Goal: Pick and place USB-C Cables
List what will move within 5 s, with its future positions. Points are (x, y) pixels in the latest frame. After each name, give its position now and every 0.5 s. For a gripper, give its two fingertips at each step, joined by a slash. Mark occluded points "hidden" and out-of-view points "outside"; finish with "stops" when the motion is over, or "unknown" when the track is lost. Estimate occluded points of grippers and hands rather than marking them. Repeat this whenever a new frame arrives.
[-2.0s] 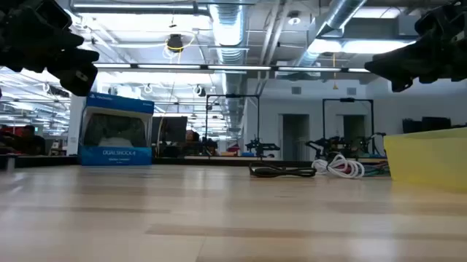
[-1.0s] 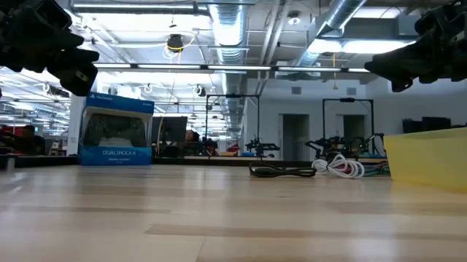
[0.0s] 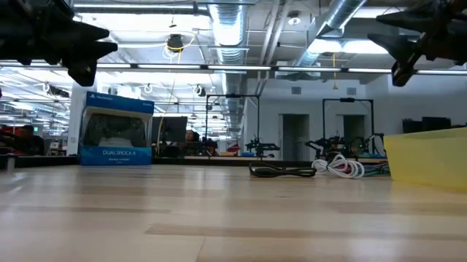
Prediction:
white coiled cable: (338, 167) (338, 167) (338, 167) (338, 167) (338, 167) (338, 167) (338, 167) (338, 166) (343, 141) (352, 99) (362, 56)
left gripper: (117, 47)/(109, 33) (122, 55)/(119, 42) (125, 63)/(126, 50) (127, 69)/(129, 57) (126, 77)/(128, 68) (123, 87)/(125, 78) (123, 88)/(125, 79) (123, 90)/(125, 81) (122, 92)/(124, 83) stops
right gripper: (366, 36)/(375, 18) (365, 36)/(369, 21) (351, 51)/(350, 41) (329, 76)/(323, 70) (338, 122)/(322, 119) (345, 158)/(326, 158) (341, 170)/(321, 170) (332, 174)/(324, 173) (334, 150)/(330, 149) (344, 108)/(340, 107) (353, 66)/(350, 65)

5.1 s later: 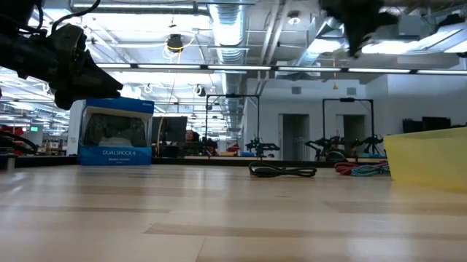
white coiled cable: (363, 48) (413, 45) (444, 80) (452, 114) hidden hidden hidden hidden hidden hidden hidden
left gripper: (120, 95)/(123, 86) (120, 95)/(123, 86) (120, 95)/(123, 86) (118, 100)/(122, 91) (118, 101)/(121, 93) stops
right gripper: (355, 57)/(352, 56) (406, 59)/(402, 57) (452, 87)/(445, 85) (466, 118)/(466, 115) (466, 140)/(463, 138) (460, 162)/(453, 159) (454, 174)/(447, 171) (455, 176)/(448, 173) (457, 176)/(444, 173) (461, 168)/(432, 166) (451, 141)/(427, 138)

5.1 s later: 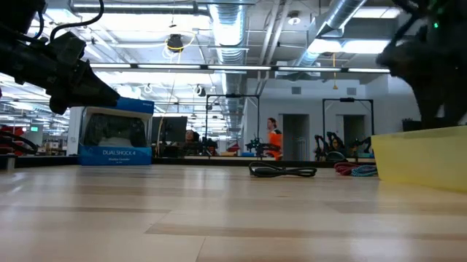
black coiled cable: (282, 171) (282, 171) (282, 171) (282, 171) (282, 171) (283, 164) (285, 147) (321, 102) (384, 92) (440, 97) (447, 116)
right gripper: (449, 135)/(426, 132) (336, 74)/(324, 56) (282, 78)/(278, 64) (272, 128)/(269, 118) (272, 164)/(270, 159) (277, 169)/(275, 165) (280, 152)/(277, 149) (317, 108)/(314, 105) (381, 99)/(377, 96) (442, 106)/(437, 103) (461, 132)/(456, 129)

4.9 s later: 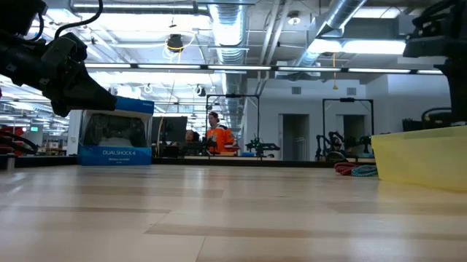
right gripper: (461, 129)/(456, 126) (463, 146)/(458, 143) (465, 162)/(462, 159) (466, 173)/(464, 170) (466, 164)/(457, 159) (452, 148)/(439, 143) (382, 106)/(377, 103) (354, 123)/(350, 120) (358, 157)/(348, 151) (368, 173)/(358, 168) (368, 174)/(362, 170)

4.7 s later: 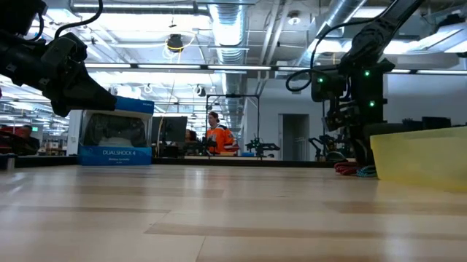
red coiled cable: (360, 168) (353, 167) (342, 159) (335, 120) (362, 87) (408, 81) (432, 90) hidden hidden hidden hidden
right gripper: (371, 175)/(360, 170) (366, 172)/(363, 170) (351, 163)/(348, 161) (334, 124)/(331, 122) (357, 92)/(354, 90) (404, 87)/(399, 85) (434, 97)/(429, 96) (448, 113)/(442, 111) (457, 132)/(451, 129) (466, 151)/(460, 148) (466, 171)/(466, 168)

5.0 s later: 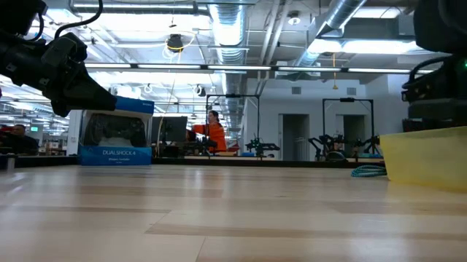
teal braided cable: (374, 170) (374, 170) (374, 170) (374, 170) (374, 170) (374, 170) (374, 170) (374, 170) (374, 170) (366, 164) (354, 153)
right gripper: (466, 171)/(466, 168) (466, 175)/(463, 172) (466, 175)/(458, 172) (466, 171)/(455, 167) (425, 137)/(414, 129) (372, 97)/(364, 84) (338, 86)/(330, 74) (346, 129)/(338, 124) (360, 163)/(363, 159) (356, 166)/(363, 161) (341, 155)/(344, 151)

